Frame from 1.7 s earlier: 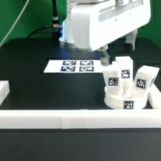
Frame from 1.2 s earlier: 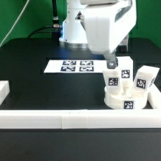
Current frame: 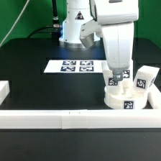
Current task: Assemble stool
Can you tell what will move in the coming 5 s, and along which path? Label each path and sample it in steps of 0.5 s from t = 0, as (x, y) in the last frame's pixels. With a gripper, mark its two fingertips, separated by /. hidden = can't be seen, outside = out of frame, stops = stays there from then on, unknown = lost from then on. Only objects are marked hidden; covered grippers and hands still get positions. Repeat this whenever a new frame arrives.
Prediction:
white round stool seat: (126, 98) (126, 98) (127, 98) (128, 98) (128, 97) (128, 98) (129, 100) (130, 101) (129, 102) stops
white tagged stool leg: (113, 79) (113, 79) (114, 78) (116, 77) (117, 76) (115, 76) (115, 78) (116, 79) (117, 80) stops
white tagged stool leg: (125, 74) (125, 74) (126, 75) (129, 74) (131, 72) (132, 73) (131, 75) (129, 77) stops
white tagged stool leg: (144, 81) (145, 81) (145, 82) (146, 83) (147, 83) (146, 84) (147, 84) (149, 84) (148, 86) stops
gripper: (118, 78)/(115, 65) (117, 74)/(116, 67) (117, 74)/(117, 67) (117, 75)/(125, 68) (115, 74)/(128, 69) (107, 73)/(122, 70) (107, 72)/(122, 71) (110, 73)/(122, 72) (105, 71)/(127, 69) (104, 61)/(132, 55) (101, 63)/(133, 55)

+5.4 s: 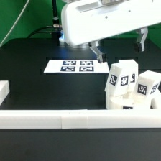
white round stool seat: (129, 102) (129, 102) (129, 102) (129, 102) (129, 102) (129, 102) (129, 102) (129, 102) (130, 102) (129, 100) (129, 99)
white tagged stool leg: (117, 80) (117, 80) (117, 80) (117, 80) (117, 80) (117, 80) (117, 80) (118, 80) (119, 80) (121, 79) (120, 78)
white tagged stool leg: (129, 77) (129, 77) (129, 77) (129, 77) (129, 77) (129, 77) (129, 77) (130, 77) (131, 77) (133, 76) (134, 75)
white tagged stool leg: (147, 87) (147, 87) (147, 87) (147, 87) (147, 87) (147, 87) (147, 87) (147, 86) (148, 86) (145, 86) (143, 85)
gripper: (106, 61)/(137, 52) (109, 62)/(131, 53) (118, 61)/(127, 54) (128, 62)/(122, 57) (129, 65)/(115, 60) (125, 71)/(110, 66) (124, 75)/(112, 70) (122, 74)/(115, 71) (119, 74)/(118, 71) (119, 73)/(127, 70) (114, 73)/(128, 71)

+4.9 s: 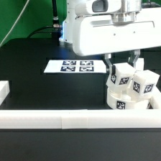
white round stool seat: (129, 99) (129, 98) (129, 100) (129, 101) (128, 102) stops
white tagged stool leg: (120, 78) (117, 78) (114, 79) (112, 80) (110, 81) stops
white tagged stool leg: (134, 75) (135, 75) (133, 76) (133, 77) (136, 78) stops
white tagged stool leg: (143, 86) (142, 85) (145, 85) (143, 87) (139, 91) stops
gripper: (115, 73)/(128, 71) (109, 71)/(125, 70) (106, 71)/(121, 71) (108, 72)/(119, 72) (107, 73)/(117, 73) (105, 69)/(124, 68) (92, 58)/(113, 55) (92, 60)/(122, 57) (90, 61)/(121, 57) (93, 63)/(118, 59) (95, 64)/(113, 60)

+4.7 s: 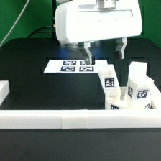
white round stool seat: (128, 102) (128, 102) (128, 102) (128, 102) (128, 102) (128, 102) (129, 102) (131, 101) (131, 102) (132, 103) (132, 103)
white tagged stool leg: (109, 81) (109, 81) (109, 81) (109, 81) (109, 81) (110, 81) (113, 80) (116, 80) (119, 80) (122, 80) (125, 80)
white tagged stool leg: (137, 78) (137, 78) (137, 78) (137, 78) (137, 78) (138, 79) (139, 79) (140, 79) (142, 80) (145, 83) (148, 85)
white tagged stool leg: (138, 92) (138, 92) (138, 92) (138, 92) (137, 91) (137, 91) (138, 91) (140, 91) (137, 92) (132, 92) (127, 92)
gripper: (93, 63)/(116, 59) (103, 65)/(118, 59) (108, 68)/(120, 61) (112, 72)/(114, 64) (111, 76)/(110, 67) (110, 74)/(110, 70) (107, 74)/(115, 70) (111, 73)/(125, 71) (111, 72)/(126, 72) (116, 71)/(130, 73) (121, 71)/(130, 73)

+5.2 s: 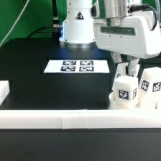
white tagged stool leg: (126, 80) (131, 80) (135, 81) stops
white tagged stool leg: (149, 86) (150, 88) (151, 89) stops
white tagged stool leg: (126, 93) (122, 91) (118, 90) stops
gripper: (122, 70)/(130, 73) (132, 70)/(132, 74) (136, 69)/(132, 74) (135, 60)/(138, 65) (132, 62)/(152, 62) (128, 63)/(155, 61) (128, 64)/(158, 59) (130, 65)/(156, 60) (134, 66)/(150, 60) (134, 69)/(147, 63) (130, 71)/(143, 63)

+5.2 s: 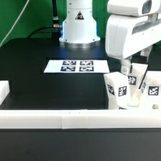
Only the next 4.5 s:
white round stool seat: (132, 105) (132, 104) (132, 103) (131, 102) (131, 101) (130, 101) (129, 99) (127, 95) stops
white tagged stool leg: (135, 81) (136, 81) (136, 81) (137, 81) (139, 81) (138, 80) (138, 79) (139, 77) (137, 77) (138, 77)
white tagged stool leg: (151, 89) (150, 90) (148, 90) (147, 90) (143, 90) (139, 89) (132, 86) (122, 82) stops
white tagged stool leg: (118, 90) (117, 88) (116, 87) (115, 85) (113, 83) (113, 80) (115, 76) (119, 72) stops
gripper: (128, 72)/(141, 64) (127, 71)/(134, 67) (127, 71)/(136, 67) (131, 69)/(146, 68) (133, 68)/(149, 69) (135, 67)/(150, 69) (143, 66)/(152, 70) (146, 65)/(149, 70) (146, 59)/(152, 67) (143, 54)/(160, 61)

